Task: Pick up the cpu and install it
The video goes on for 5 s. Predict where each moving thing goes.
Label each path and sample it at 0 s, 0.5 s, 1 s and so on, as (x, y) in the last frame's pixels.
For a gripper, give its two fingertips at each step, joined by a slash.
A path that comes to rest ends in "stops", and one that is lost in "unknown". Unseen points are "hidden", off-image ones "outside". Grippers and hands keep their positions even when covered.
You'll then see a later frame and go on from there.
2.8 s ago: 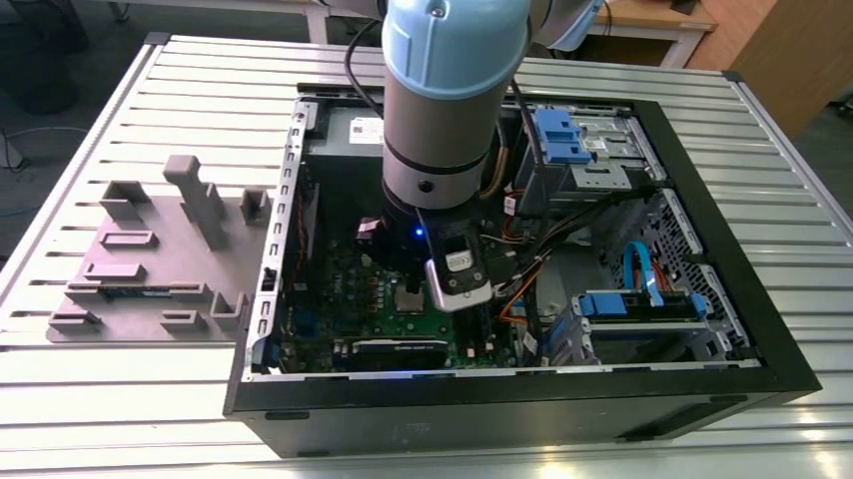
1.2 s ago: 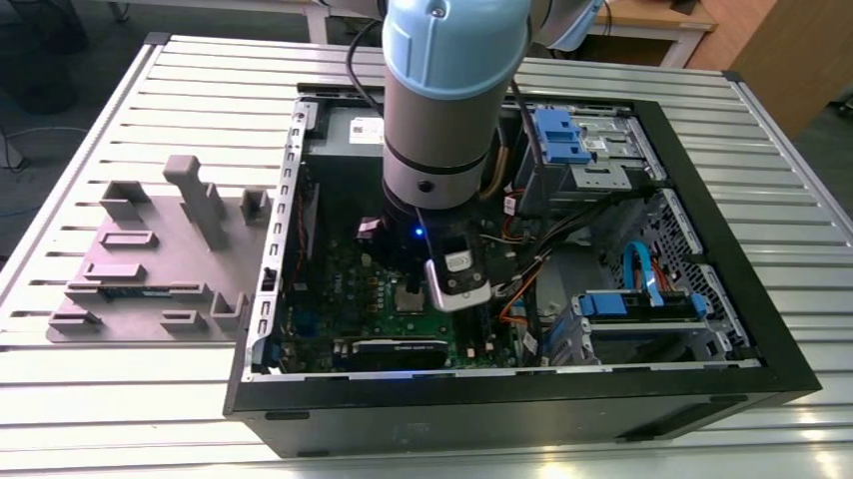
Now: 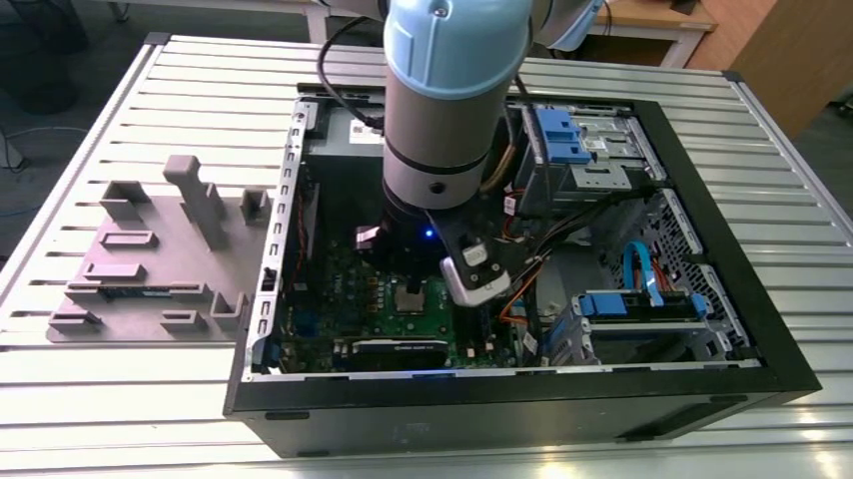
gripper: (420, 292)/(419, 292) (419, 292)/(419, 292) (419, 292)/(419, 292) (419, 292)/(418, 293) (418, 293)/(418, 293) (425, 293)/(425, 293) (434, 292)/(433, 293) (435, 290)/(434, 291) (435, 288)/(434, 288) (435, 283)/(434, 283) (434, 277)/(434, 277)

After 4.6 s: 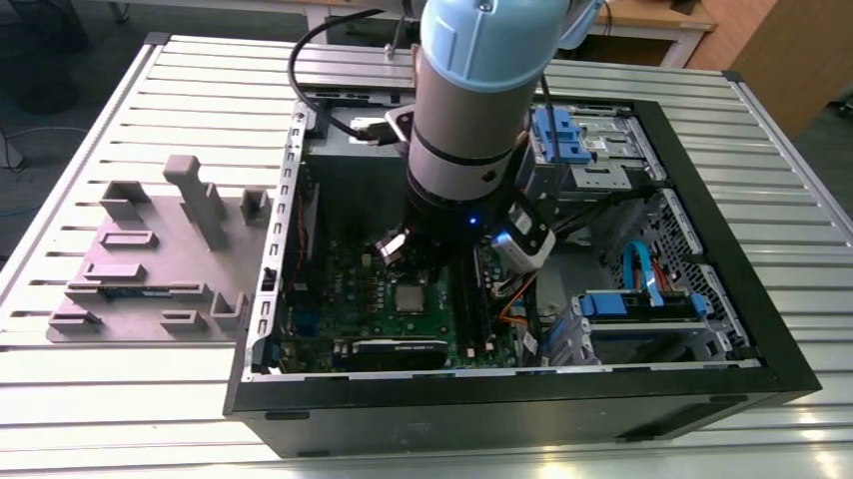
gripper: (435, 281)/(434, 282) (434, 276)/(434, 276) (435, 273)/(435, 274) (439, 272)/(438, 272) (444, 272)/(443, 272) (446, 269)/(445, 270) (446, 265)/(445, 265) (446, 259)/(446, 259) (449, 257)/(449, 257) stops

